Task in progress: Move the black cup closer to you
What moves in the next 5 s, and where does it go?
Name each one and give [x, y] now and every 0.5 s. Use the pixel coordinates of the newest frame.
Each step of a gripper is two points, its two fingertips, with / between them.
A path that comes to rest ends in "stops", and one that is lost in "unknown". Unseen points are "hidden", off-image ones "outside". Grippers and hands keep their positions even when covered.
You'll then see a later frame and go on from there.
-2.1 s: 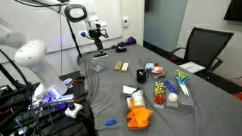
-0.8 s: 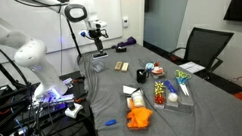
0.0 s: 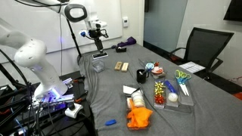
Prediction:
gripper: [102, 54]/[100, 51] [104, 51]/[101, 48] [106, 47]/[104, 43] [109, 43]/[108, 39] [110, 43]/[109, 38] [110, 43]/[109, 38] [115, 46]/[115, 41] [124, 49]/[122, 44] [132, 51]/[128, 46] [136, 51]/[131, 47] [136, 54]/[131, 50]

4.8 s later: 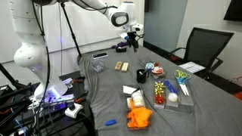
black cup with pens: [141, 76] [141, 76] [141, 76] [141, 76] [141, 76] [141, 76] [142, 76] [142, 76] [140, 75] [137, 72] [132, 72]
gripper: [136, 52]/[131, 48] [136, 59]/[131, 55] [137, 64]/[132, 59] [139, 68]/[134, 63] [140, 71]/[135, 66] [142, 72]/[137, 68] [141, 73]/[139, 71] [140, 73]/[140, 72] [139, 72]/[138, 72] [134, 69]/[134, 69] [129, 68]/[128, 68]

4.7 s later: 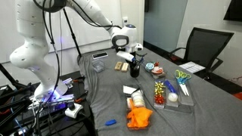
black cup with pens: [135, 70] [129, 73] [123, 76] [117, 80] [115, 84] [114, 87] [113, 87] [112, 86] [111, 83] stops
gripper: [132, 68]/[131, 68] [126, 69]/[126, 69] [119, 74]/[118, 74] [112, 79]/[112, 79] [110, 84]/[110, 84] [110, 86]/[109, 86] [109, 86]/[108, 86] [107, 86]/[106, 86] [107, 83]/[106, 83] stops

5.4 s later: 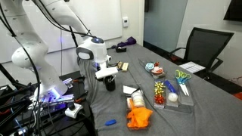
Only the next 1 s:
gripper: [106, 83]/[104, 84] [110, 81]/[102, 84] [109, 78]/[98, 82]

